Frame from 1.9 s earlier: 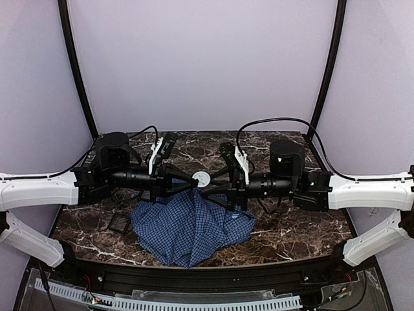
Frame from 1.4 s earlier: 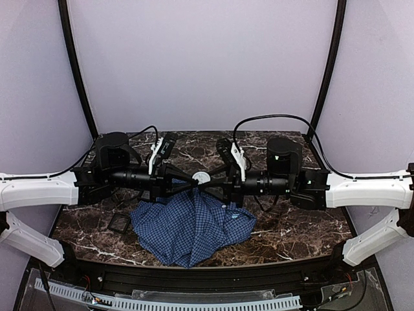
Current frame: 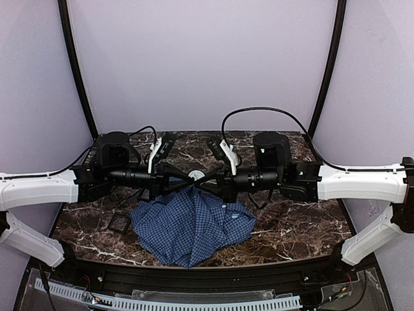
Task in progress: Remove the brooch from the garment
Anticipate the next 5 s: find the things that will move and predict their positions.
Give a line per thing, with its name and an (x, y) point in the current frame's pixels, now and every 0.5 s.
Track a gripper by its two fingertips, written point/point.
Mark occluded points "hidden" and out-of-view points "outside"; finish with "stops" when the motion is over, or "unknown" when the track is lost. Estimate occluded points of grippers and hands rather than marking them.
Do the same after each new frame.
round white-backed brooch: (197, 177) (197, 174) (200, 173) (198, 171) (176, 171) (156, 169) (147, 178) hidden hidden hidden hidden
blue checked shirt: (189, 223) (189, 223) (189, 223) (189, 223) (189, 223) (188, 222) (217, 192) (225, 187) (223, 193) stops
left gripper: (194, 179)/(194, 182) (195, 176)/(195, 179) (197, 175)/(197, 177) (195, 174)/(195, 176) (174, 174)/(174, 176) (155, 172)/(155, 175) (147, 181)/(147, 184) (151, 187)/(150, 191) (157, 191)/(155, 196) (159, 190)/(155, 198) (160, 188)/(155, 199)
right gripper: (195, 181)/(195, 185) (196, 178)/(195, 180) (202, 175)/(200, 179) (218, 163)/(210, 179) (206, 194)/(202, 199) (200, 199)/(198, 203) (245, 150)/(244, 153) (258, 141)/(257, 144) (255, 150)/(254, 154) stops

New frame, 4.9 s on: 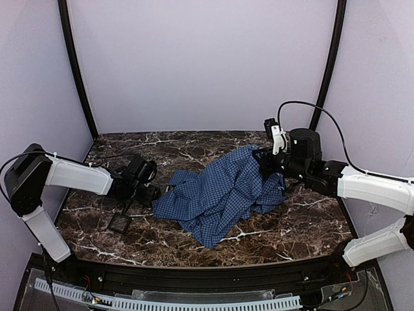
blue checked shirt: (223, 193) (220, 195) (218, 201) (215, 207) stops
pink flower brooch: hidden hidden hidden (235, 190) (234, 193) (232, 198) (229, 202) (229, 204) (231, 203) (232, 194) (221, 180)
left gripper: (159, 189)/(154, 199) (166, 182)/(158, 196) (177, 182)/(179, 196) (189, 182)/(199, 197) (197, 186)/(208, 199) (199, 195)/(206, 204) (202, 204)/(204, 209) (203, 209)/(203, 212) (204, 209)/(203, 212) (197, 197)/(204, 207) (189, 178)/(203, 195)
right gripper: (253, 152)/(252, 155) (247, 154)/(244, 159) (245, 161)/(248, 171) (243, 168)/(253, 184) (240, 175)/(252, 193) (231, 185)/(241, 199) (223, 195)/(231, 204) (220, 199)/(226, 206) (223, 198)/(227, 204) (226, 188)/(228, 193) (217, 174)/(217, 177)

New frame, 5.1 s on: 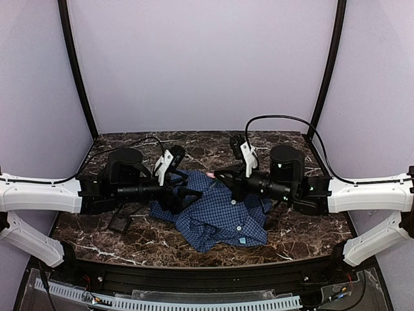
blue checked shirt: (214, 210) (214, 210) (214, 211) (214, 211) (214, 212) (212, 215) (210, 218) (210, 218) (210, 214) stops
pink flower brooch: (219, 179) (220, 178) (223, 181) (224, 191) (223, 196) (220, 202) (217, 208) (216, 205) (216, 190) (216, 187) (216, 194)
left gripper: (188, 176)/(202, 194) (197, 180)/(210, 195) (211, 191)/(213, 196) (213, 197)/(213, 200) (211, 203)/(211, 205) (209, 205)/(209, 208) (207, 208)/(206, 211) (200, 204)/(201, 208) (188, 193)/(194, 205) (184, 186)/(194, 203) (191, 189)/(199, 203)
right gripper: (215, 172)/(215, 176) (215, 171)/(216, 174) (220, 174)/(221, 177) (218, 187)/(218, 190) (217, 196)/(217, 199) (214, 202)/(215, 205) (211, 208)/(212, 210) (210, 204)/(211, 207) (209, 188)/(209, 191) (208, 184)/(209, 187) (210, 190)/(210, 193)

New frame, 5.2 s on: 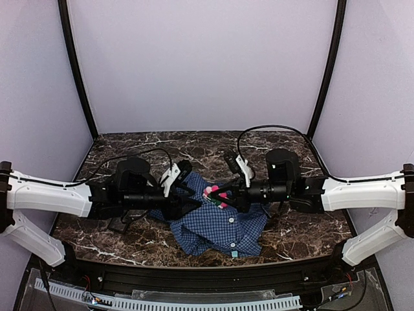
left gripper: (195, 192)/(202, 204) (207, 199)/(208, 203) (209, 201)/(209, 204) (207, 202)/(207, 205) (207, 202)/(207, 205) (198, 194)/(203, 206) (197, 196)/(201, 212) (201, 203)/(203, 213) (205, 207)/(205, 210) (206, 204)/(206, 206) (205, 202)/(205, 205)
right gripper: (211, 193)/(211, 196) (213, 193)/(213, 196) (213, 194)/(213, 197) (217, 198)/(215, 202) (213, 201)/(212, 205) (210, 203)/(209, 206) (210, 206)/(210, 209) (210, 207)/(210, 210) (212, 203)/(211, 209) (217, 190)/(210, 206) (216, 192)/(207, 204)

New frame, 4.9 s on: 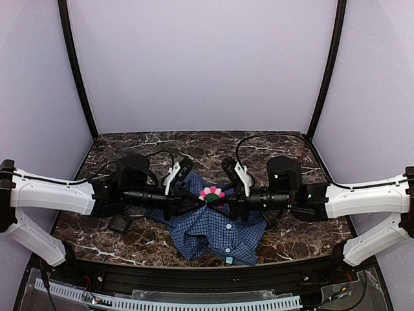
blue checked shirt: (209, 218) (209, 218) (210, 218) (210, 218) (212, 217) (211, 214) (207, 207) (208, 195) (205, 201) stops
pink flower brooch: (212, 198) (211, 199) (211, 200) (214, 197) (221, 194) (233, 186) (249, 176) (262, 170) (252, 175) (238, 184) (225, 196)
left gripper: (204, 202)/(204, 205) (205, 203)/(205, 206) (205, 204)/(205, 208) (196, 193)/(202, 212) (199, 203)/(202, 214) (202, 194)/(202, 197) (204, 168)/(204, 171) (214, 139)/(214, 142) (215, 153)/(204, 168) (195, 163)/(186, 182) (199, 188)/(202, 206)
right gripper: (217, 190)/(207, 205) (212, 195)/(207, 204) (208, 199)/(208, 203) (213, 196)/(213, 199) (218, 192)/(218, 195) (230, 184)/(230, 188) (246, 174)/(246, 179) (259, 168)/(259, 172) (252, 172)/(252, 176) (237, 182)/(237, 185) (223, 194)/(223, 197)

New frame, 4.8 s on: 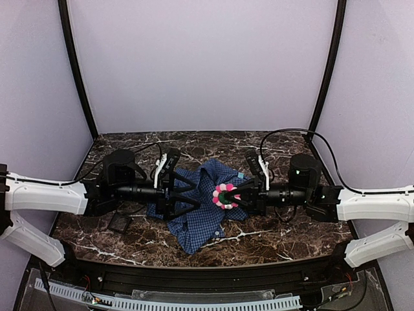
pink flower brooch: (226, 196) (222, 196) (221, 196) (222, 196) (221, 194) (219, 191) (218, 190) (216, 193) stops
left gripper: (195, 185)/(200, 205) (207, 192)/(208, 207) (213, 198)/(213, 202) (215, 198)/(215, 200) (213, 197)/(213, 200) (211, 193)/(211, 195) (211, 192)/(211, 195) (210, 196)/(210, 199) (208, 199)/(208, 202) (208, 198)/(208, 201) (204, 191)/(209, 206)
right gripper: (224, 194)/(224, 197) (221, 194)/(221, 197) (221, 194)/(221, 198) (228, 185)/(223, 198) (234, 184)/(229, 202) (230, 193)/(221, 210) (226, 195)/(217, 205) (218, 199)/(216, 202) (215, 200)/(214, 203) stops

